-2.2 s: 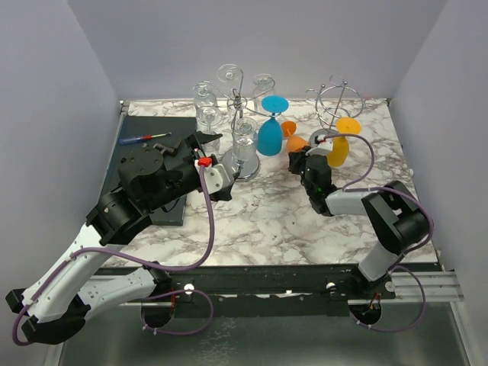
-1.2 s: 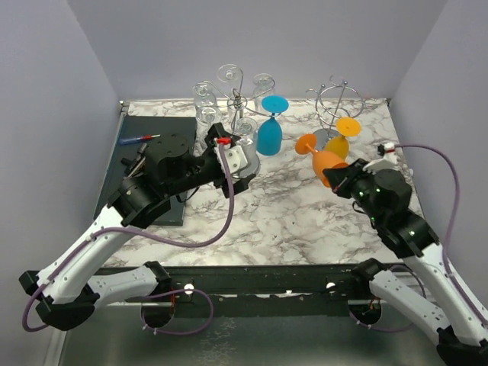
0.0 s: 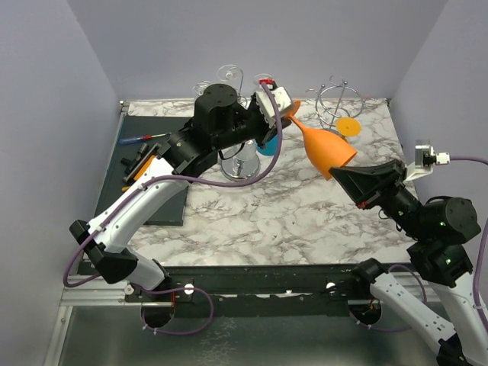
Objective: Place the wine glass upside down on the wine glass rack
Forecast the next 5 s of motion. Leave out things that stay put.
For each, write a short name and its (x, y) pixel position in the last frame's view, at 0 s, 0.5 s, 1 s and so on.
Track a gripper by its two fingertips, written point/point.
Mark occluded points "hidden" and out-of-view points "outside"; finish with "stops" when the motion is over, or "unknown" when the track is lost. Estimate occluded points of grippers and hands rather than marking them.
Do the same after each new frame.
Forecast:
orange wine glass: (320, 143) (305, 150) (270, 181) (255, 201) (258, 200) (261, 196) (270, 178) (293, 148) (306, 124) (304, 109) (295, 107)
robot's left gripper: (290, 119)/(292, 122) (281, 112)/(281, 113) (258, 159)/(258, 160) (257, 177)/(257, 177) (264, 177)/(263, 178) (267, 174)/(265, 176) (256, 144)/(255, 170) (203, 85)/(235, 123) (201, 80)/(236, 110) (206, 89)/(239, 117) (205, 93)/(237, 120)
robot's right gripper: (332, 164)/(332, 164) (320, 184)/(329, 173) (303, 177)/(309, 171) (276, 171)/(278, 170) (271, 174)/(272, 174) (269, 177)/(269, 177) (276, 166)/(276, 166) (293, 135)/(293, 135) (307, 107)/(307, 107) (309, 90)/(309, 90) (303, 88)/(303, 88)

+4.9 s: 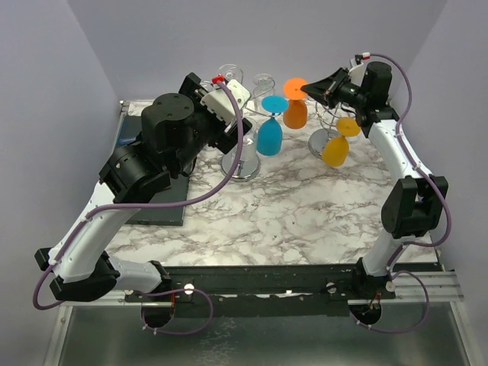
orange wine glass: (295, 108) (297, 103) (298, 114) (300, 108) (301, 109) (303, 112) (307, 115) (307, 130) (302, 152) stops
robot's left gripper: (205, 93)/(237, 120) (205, 93)/(237, 120) (205, 93)/(237, 120) (200, 93)/(233, 121) (198, 93)/(231, 121) (197, 94)/(230, 122) (196, 95)/(229, 123) (196, 95)/(228, 123) (199, 100)/(231, 127) stops
robot's right gripper: (303, 89)/(303, 89) (305, 86)/(305, 86) (305, 97)/(305, 97) (309, 91)/(309, 91) (313, 96)/(313, 96) (316, 96)/(316, 97) (321, 97)/(321, 99) (327, 94)/(327, 102) (332, 92)/(335, 105) (311, 120)/(320, 132) (309, 134)/(317, 147)

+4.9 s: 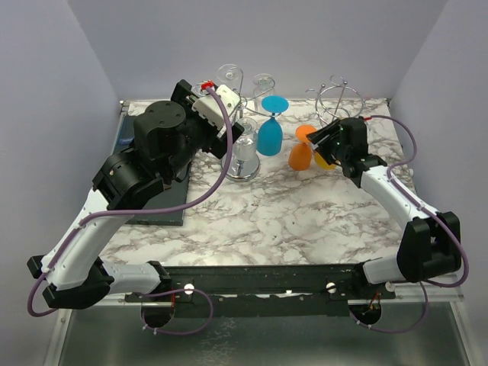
yellow wine glass: (332, 148) (334, 145) (337, 142) (338, 141) (339, 143) (347, 160) (356, 178) stops
robot's right gripper: (309, 135)/(318, 148) (303, 133)/(309, 143) (306, 132)/(308, 136) (305, 132)/(305, 133) (302, 136)/(305, 141) (304, 136)/(307, 144) (305, 138)/(309, 147) (309, 134)/(315, 144) (308, 137)/(315, 148) (306, 138)/(310, 146) (305, 135)/(305, 136)

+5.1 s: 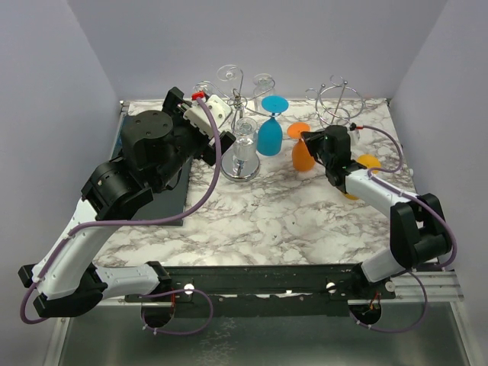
orange wine glass: (302, 149) (297, 128) (293, 108) (296, 98) (300, 95) (301, 98) (304, 103) (305, 108) (305, 108) (307, 113) (308, 119)
robot's right gripper: (305, 133)/(305, 134) (301, 112)/(301, 112) (299, 94)/(299, 95) (308, 84)/(308, 84) (312, 84)/(312, 84) (314, 86)/(314, 86) (317, 90)/(317, 90) (318, 97)/(318, 97) (320, 94)/(320, 94) (321, 100)/(321, 101) (323, 103)/(322, 109)

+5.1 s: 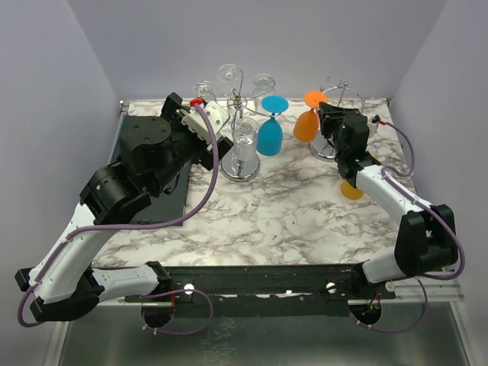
yellow wine glass: (357, 180) (357, 180) (357, 180) (357, 180) (360, 180) (362, 181) (357, 168) (348, 152) (345, 143) (344, 141) (341, 138)
robot's left gripper: (191, 109)/(222, 136) (191, 112)/(222, 139) (196, 115)/(227, 141) (202, 116)/(232, 143) stops
robot's right gripper: (323, 103)/(322, 110) (327, 120)/(335, 135) (360, 144)/(374, 162) (377, 169)/(386, 187) (369, 168)/(374, 182) (374, 170)/(374, 170) (367, 155)/(367, 155) (363, 142)/(363, 142) (364, 132)/(364, 132) (363, 131)/(363, 131) (359, 128)/(359, 128)

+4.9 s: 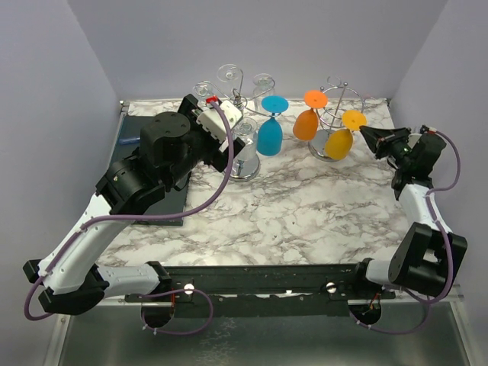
robot's left gripper: (205, 115)/(234, 141) (206, 113)/(235, 140) (205, 113)/(234, 140) (195, 110)/(226, 134) (143, 138)/(174, 146) (150, 173)/(177, 173) (157, 182)/(182, 182) (156, 178)/(181, 179) (160, 172)/(184, 173) (160, 164)/(184, 165) (161, 166)/(184, 166)
robot's right gripper: (361, 128)/(361, 128) (357, 124)/(357, 124) (360, 121)/(359, 130) (371, 116)/(374, 138) (378, 158)/(387, 181) (364, 171)/(379, 189) (361, 168)/(383, 177) (359, 168)/(382, 175) (347, 185)/(369, 191) (347, 164)/(371, 168) (347, 165)/(371, 168)

